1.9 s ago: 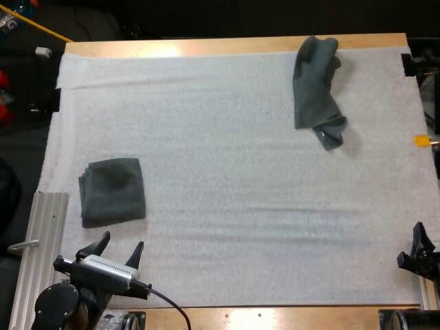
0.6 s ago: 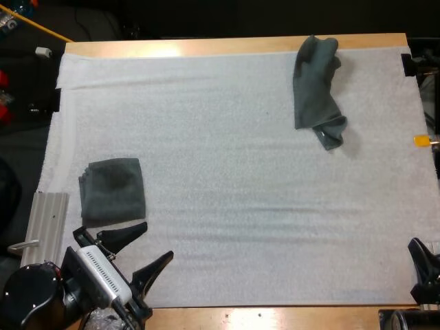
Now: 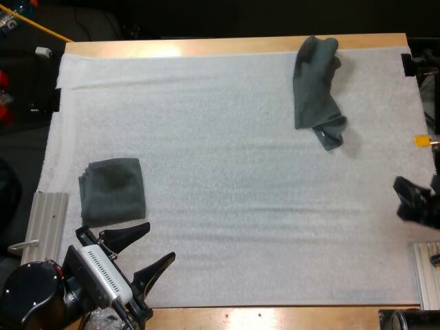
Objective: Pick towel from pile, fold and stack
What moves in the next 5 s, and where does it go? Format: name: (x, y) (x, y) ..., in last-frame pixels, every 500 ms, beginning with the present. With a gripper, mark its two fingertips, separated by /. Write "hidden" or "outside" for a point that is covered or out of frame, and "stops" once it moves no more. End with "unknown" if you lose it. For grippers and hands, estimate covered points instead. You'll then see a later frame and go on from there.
dark gray towel: (318, 90) (318, 90) (318, 90) (318, 90) (318, 86) (318, 103) (286, 154) (254, 204) (245, 214) (252, 198) (258, 183)
robot's left gripper: (148, 232)/(170, 258) (148, 232)/(170, 258) (148, 232)/(170, 257) (147, 231)/(169, 255) (147, 231)/(169, 255) (147, 231)/(169, 255) (147, 231)/(169, 255) (147, 231)/(169, 255) (147, 231)/(169, 255) (147, 235)/(169, 259) (150, 255)/(172, 274)
robot's right gripper: (397, 181)/(436, 171) (376, 134)/(409, 127) (339, 133)/(367, 127) (329, 132)/(354, 131) (341, 126)/(341, 126) (325, 86)/(326, 86) (287, 139)/(287, 139) (247, 183)/(247, 183) (269, 144)/(270, 144) (277, 146)/(307, 132) (293, 189)/(316, 179)

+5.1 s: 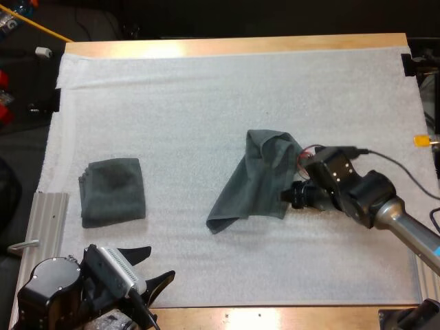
dark gray towel: (259, 179) (259, 179) (259, 179) (266, 185) (277, 194) (289, 202) stops
robot's left gripper: (150, 255)/(172, 274) (150, 255)/(172, 274) (150, 255)/(172, 274) (150, 255)/(172, 274) (150, 255)/(172, 274) (152, 241)/(174, 262) (190, 232)/(209, 247) (237, 236)/(253, 258) (252, 234)/(268, 255) (254, 238)/(266, 254) (257, 247)/(257, 247)
robot's right gripper: (292, 193)/(315, 185) (280, 208)/(301, 204) (276, 205)/(289, 205) (283, 199)/(283, 199) (320, 225)/(321, 224) (349, 238)/(350, 237) (348, 236)/(348, 235) stops

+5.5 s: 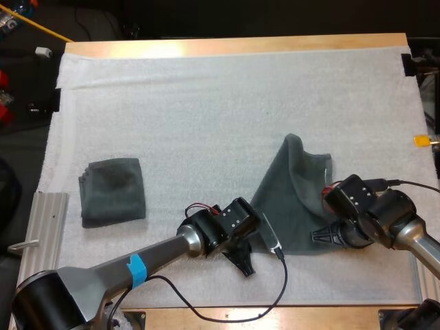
dark gray towel: (291, 204) (292, 203) (293, 202) (288, 200) (284, 212) (280, 212) (280, 189) (280, 174) (280, 170) stops
robot's left gripper: (246, 235)/(257, 248) (245, 236)/(258, 252) (256, 236)/(257, 237) (247, 219)/(248, 220) (228, 205)/(228, 206) (227, 203)/(228, 204) (233, 150)/(234, 151) (238, 135)/(239, 136) (235, 126)/(251, 135) (215, 109)/(240, 123) (183, 150)/(211, 161)
robot's right gripper: (345, 232)/(346, 232) (345, 232)/(345, 232) (344, 231)/(345, 231) (343, 229)/(344, 229) (341, 199)/(341, 199) (335, 206)/(336, 206) (318, 154)/(318, 154) (330, 138)/(331, 139) (308, 106)/(330, 120) (314, 97)/(337, 98) (346, 151)/(374, 146)

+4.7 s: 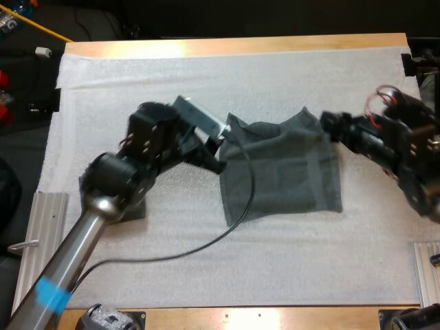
robot's left gripper: (201, 120)/(229, 133) (168, 174)/(197, 185) (159, 214)/(187, 223) (176, 213)/(202, 222) (178, 212)/(203, 221) (178, 212)/(203, 221) (196, 217)/(217, 231) (241, 218)/(260, 239) (237, 219)/(256, 238) (245, 221)/(255, 231) (252, 223)/(254, 224)
robot's right gripper: (326, 118)/(350, 115) (358, 181)/(386, 177) (365, 212)/(393, 210) (342, 199)/(367, 198) (333, 204)/(356, 206) (341, 204)/(344, 204) (346, 208)/(349, 208) (350, 213)/(353, 213) stops

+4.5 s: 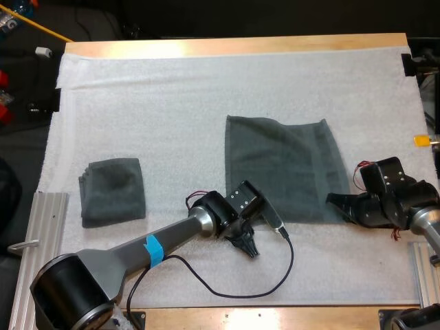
dark gray towel: (284, 173) (284, 173) (284, 173) (284, 173) (284, 173) (284, 173) (288, 174) (292, 196) (292, 224) (286, 216) (281, 198)
robot's left gripper: (245, 221)/(255, 231) (252, 223)/(254, 224) (252, 215)/(252, 215) (250, 206)/(252, 209) (240, 213)/(254, 227) (248, 223)/(249, 224) (248, 211)/(249, 211) (235, 202)/(236, 203) (234, 208)/(235, 209) (233, 166)/(234, 166) (234, 141)/(235, 141)
robot's right gripper: (350, 213)/(353, 213) (350, 213)/(353, 213) (350, 213)/(353, 213) (350, 213)/(353, 213) (350, 213)/(352, 213) (350, 213)/(352, 213) (353, 206)/(356, 206) (364, 202)/(367, 201) (374, 214)/(377, 214) (343, 178)/(345, 178) (326, 154)/(328, 155)

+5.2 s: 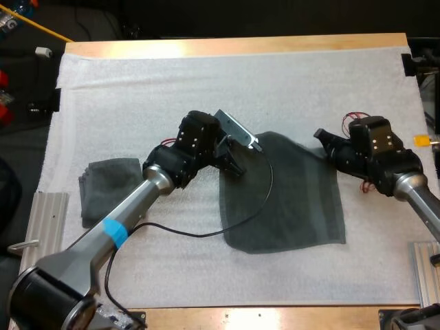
robot's left gripper: (237, 137)/(238, 137) (239, 136)/(244, 140) (228, 120)/(245, 131) (199, 153)/(218, 164) (177, 203)/(197, 214) (183, 230)/(201, 239) (187, 228)/(204, 237) (187, 228)/(204, 237) (187, 228)/(205, 237) (211, 238)/(225, 251) (238, 238)/(253, 251)
robot's right gripper: (330, 148)/(333, 149) (326, 135)/(333, 137) (322, 113)/(345, 113) (348, 148)/(375, 145) (368, 213)/(396, 210) (353, 237)/(379, 235) (336, 229)/(359, 230) (340, 238)/(353, 239) (345, 238)/(346, 238) stops

